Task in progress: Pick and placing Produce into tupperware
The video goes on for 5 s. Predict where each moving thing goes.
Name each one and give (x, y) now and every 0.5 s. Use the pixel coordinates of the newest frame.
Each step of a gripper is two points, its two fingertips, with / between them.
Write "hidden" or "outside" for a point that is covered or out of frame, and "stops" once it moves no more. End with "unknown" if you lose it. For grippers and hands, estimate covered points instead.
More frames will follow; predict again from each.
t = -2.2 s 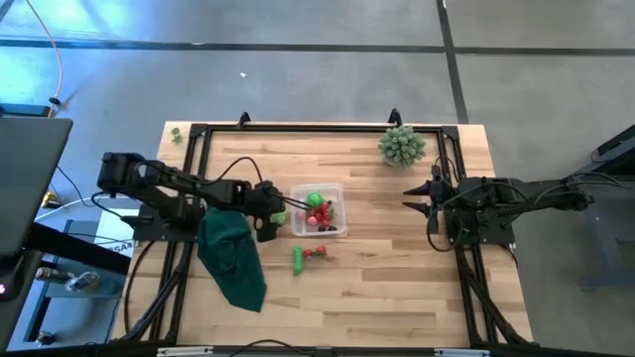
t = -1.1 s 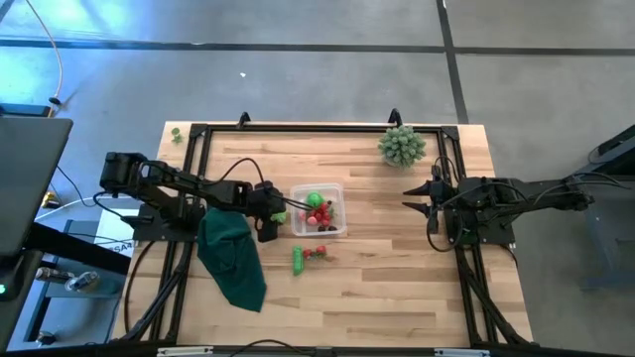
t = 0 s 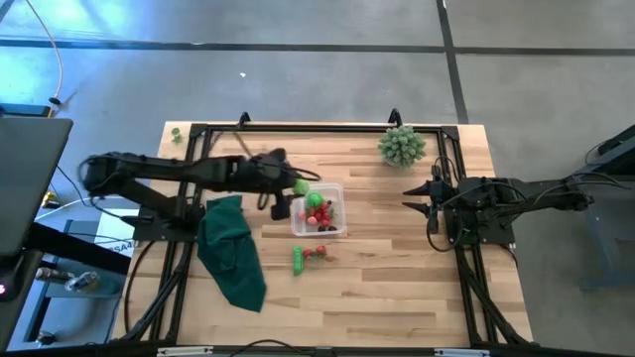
light green toy cabbage: (301, 186) (312, 205) (316, 210) (319, 212) stops
robot's left gripper: (302, 177)/(303, 194) (317, 199)/(316, 215) (317, 204)/(315, 218) (317, 205)/(315, 220) (317, 202)/(315, 221) (307, 190)/(307, 208) (283, 211)/(291, 227) (282, 245)/(296, 257) (293, 255)/(308, 262) (287, 259)/(304, 265) (288, 256)/(304, 263)

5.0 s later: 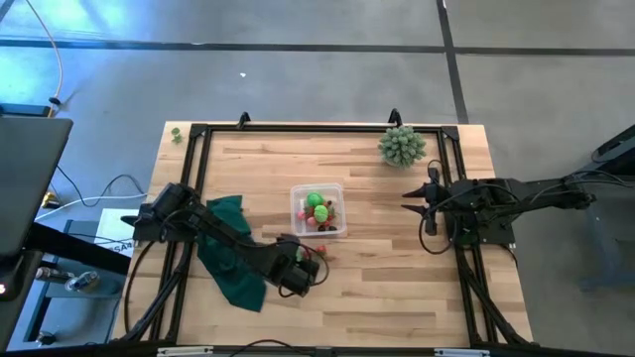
green toy cucumber: (298, 260) (298, 260) (298, 260) (298, 260) (298, 260) (298, 260) (289, 252) (285, 231) (284, 216) hidden (321, 207)
robot's left gripper: (288, 256)/(304, 263) (287, 256)/(303, 263) (286, 254)/(301, 260) (284, 253)/(300, 260) (288, 254)/(297, 258) (288, 254)/(296, 257) (286, 250)/(293, 252) (279, 236)/(287, 239) (291, 203)/(297, 210) (312, 204)/(315, 212) (320, 204)/(322, 211)

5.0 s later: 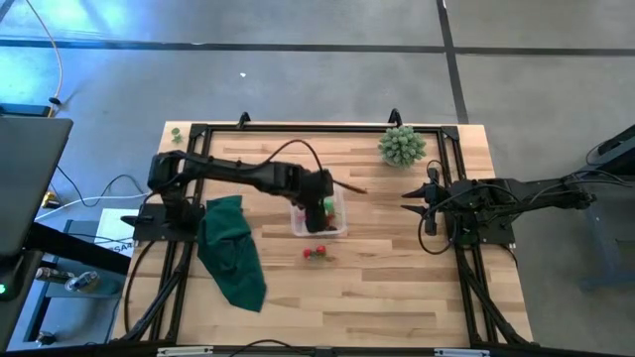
robot's left gripper: (320, 206)/(322, 213) (317, 203)/(320, 210) (317, 201)/(320, 209) (320, 200)/(323, 212) (301, 215)/(301, 231) (291, 251)/(291, 267) (296, 251)/(297, 267) (306, 247)/(307, 262) (310, 248)/(310, 262) stops

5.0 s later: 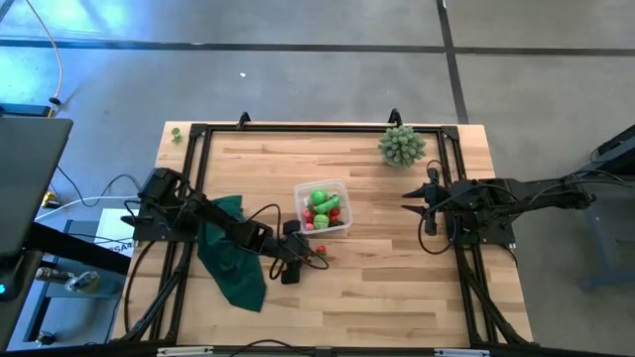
red toy strawberry: (310, 254) (310, 254) (312, 255) (317, 220) (321, 203) (321, 201) (321, 202) stops
robot's left gripper: (311, 252)/(311, 261) (311, 252)/(311, 261) (316, 253)/(315, 262) (322, 224)/(323, 233) (325, 192)/(326, 202) (320, 196)/(321, 205) (320, 196)/(321, 205) (319, 196)/(321, 205) (320, 192)/(322, 207) (323, 216)/(320, 232) (326, 251)/(322, 261)

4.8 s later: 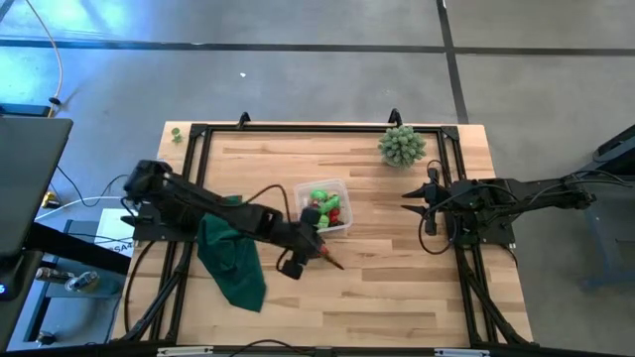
robot's left gripper: (324, 243)/(320, 255) (325, 251)/(319, 261) (328, 248)/(318, 260) (329, 249)/(319, 261) (329, 249)/(318, 261) (325, 248)/(315, 260) (324, 249)/(315, 260) (324, 251)/(318, 258) (328, 254)/(322, 262) (350, 218)/(346, 228) (340, 186)/(338, 197)

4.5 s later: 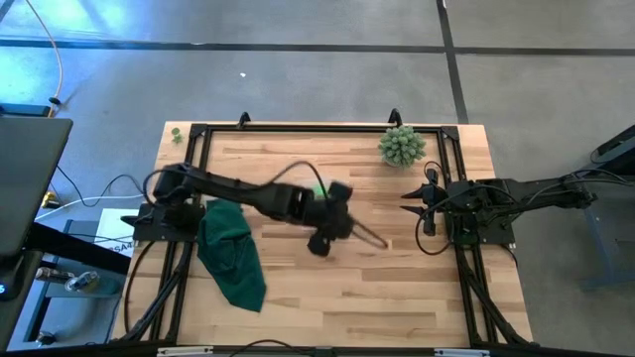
robot's left gripper: (350, 218)/(346, 228) (340, 186)/(338, 197) (334, 198)/(332, 208) (331, 204)/(329, 213) (332, 209)/(330, 218) (333, 208)/(331, 218) (334, 205)/(330, 221) (318, 182)/(316, 192) (300, 194)/(299, 198) (258, 165)/(257, 170) (224, 162)/(224, 164)

